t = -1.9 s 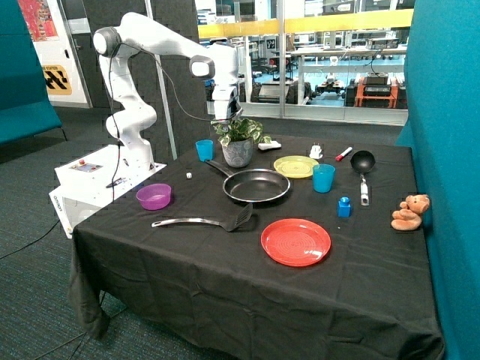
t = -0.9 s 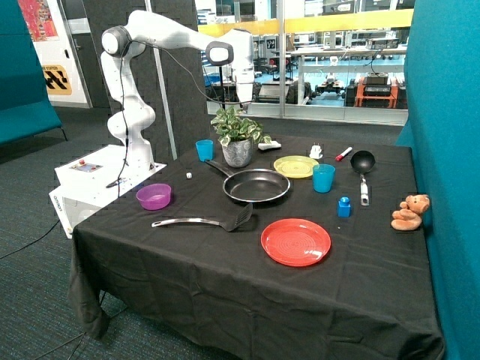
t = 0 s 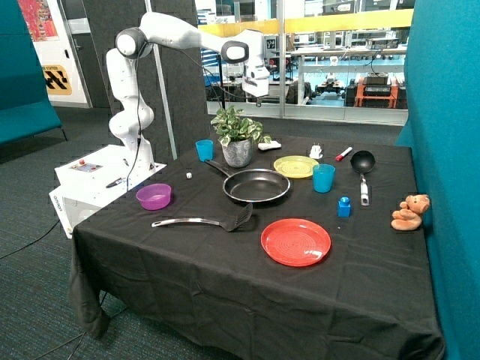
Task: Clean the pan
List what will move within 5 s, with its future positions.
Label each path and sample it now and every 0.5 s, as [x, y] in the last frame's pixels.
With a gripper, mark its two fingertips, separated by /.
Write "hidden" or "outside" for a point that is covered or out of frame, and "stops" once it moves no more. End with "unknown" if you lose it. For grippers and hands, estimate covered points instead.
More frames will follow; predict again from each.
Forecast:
gripper: [259, 106]/[253, 103] [262, 108]/[257, 106] [265, 115]/[263, 114] [269, 122]/[268, 122] [272, 128]/[270, 126] [273, 133]/[267, 128] [272, 136]/[265, 131] [270, 139]/[263, 134] [269, 142]/[262, 137] [269, 144]/[262, 139] [269, 146]/[263, 141]

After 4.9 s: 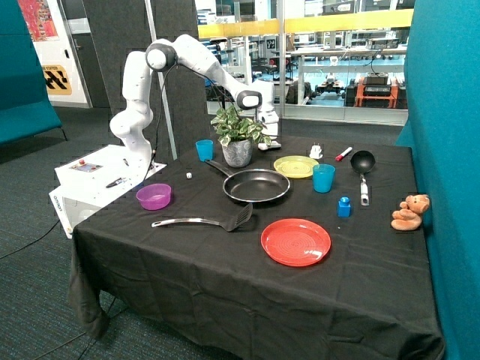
white scrubbing brush: [269, 146] [269, 146] [269, 146] [269, 146] [269, 146] [269, 146] [269, 145] [269, 143] [270, 135] [271, 126] [275, 119]
gripper: [269, 146]/[263, 141] [271, 147]/[265, 142] [271, 149]/[265, 143] [271, 150]/[264, 144] [270, 150]/[265, 146] [270, 150]/[266, 147] [268, 149]/[268, 149] [268, 147]/[267, 147] [268, 140]/[267, 139] [269, 128]/[269, 128] [274, 121]/[274, 121]

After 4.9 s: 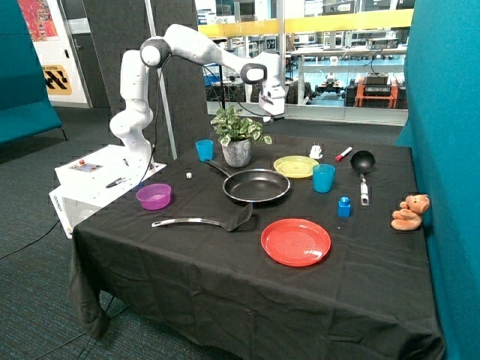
white scrubbing brush: [274, 118] [277, 118] [275, 114] [274, 112] [283, 113] [285, 121] [276, 123] [266, 119] [261, 124] [256, 130] [251, 137]
gripper: [272, 121]/[272, 121] [275, 122]/[275, 122] [272, 117]/[272, 117] [272, 116]/[272, 115] [275, 114]/[275, 114] [288, 127]/[288, 127] [270, 125]/[270, 125] [263, 123]/[264, 122] [257, 127]/[257, 127] [251, 134]/[252, 133] [247, 140]/[247, 140]

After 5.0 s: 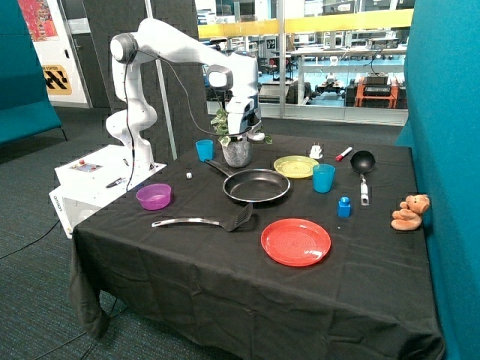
white scrubbing brush: [251, 137] [248, 145] [247, 154] [247, 164] [246, 171] [245, 178] [246, 178] [250, 177] [258, 178] [261, 181] [258, 186]
gripper: [247, 140]/[247, 140] [243, 148]/[244, 148] [242, 157]/[243, 157] [242, 167]/[242, 167] [241, 176]/[242, 175] [240, 181]/[240, 180] [240, 182]/[240, 182] [246, 180]/[246, 180] [255, 181]/[255, 180] [257, 185]/[257, 184] [254, 189]/[254, 189]

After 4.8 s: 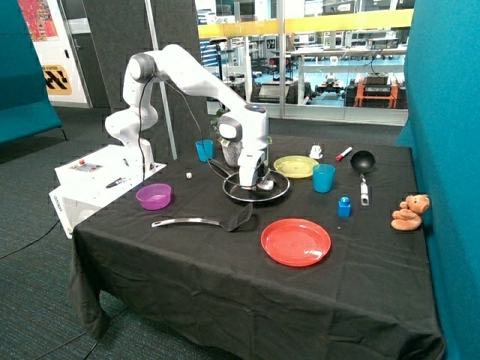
white scrubbing brush: [260, 184] [254, 187] [249, 185] [259, 180] [267, 179] [268, 182] [263, 187] [253, 190] [246, 188] [251, 180] [255, 170]
gripper: [255, 188]/[256, 187] [249, 191]/[249, 190] [244, 189]/[244, 188] [253, 183]/[253, 183] [263, 182]/[263, 182] [264, 186]/[264, 186] [259, 190]/[259, 190] [248, 193]/[248, 192] [241, 191]/[241, 191] [246, 184]/[246, 183] [251, 174]/[251, 174]

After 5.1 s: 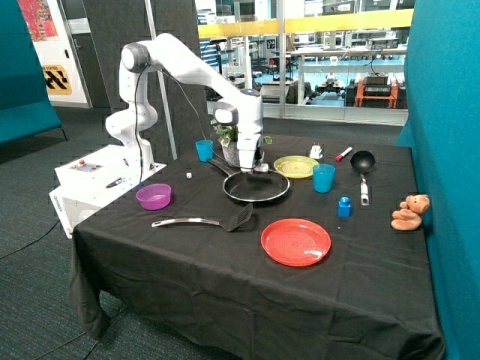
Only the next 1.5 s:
white scrubbing brush: [256, 168] [255, 159] [252, 152] [249, 144]
gripper: [251, 172]/[252, 172] [250, 163]/[251, 163] [247, 157]/[247, 156] [244, 148]/[244, 148]

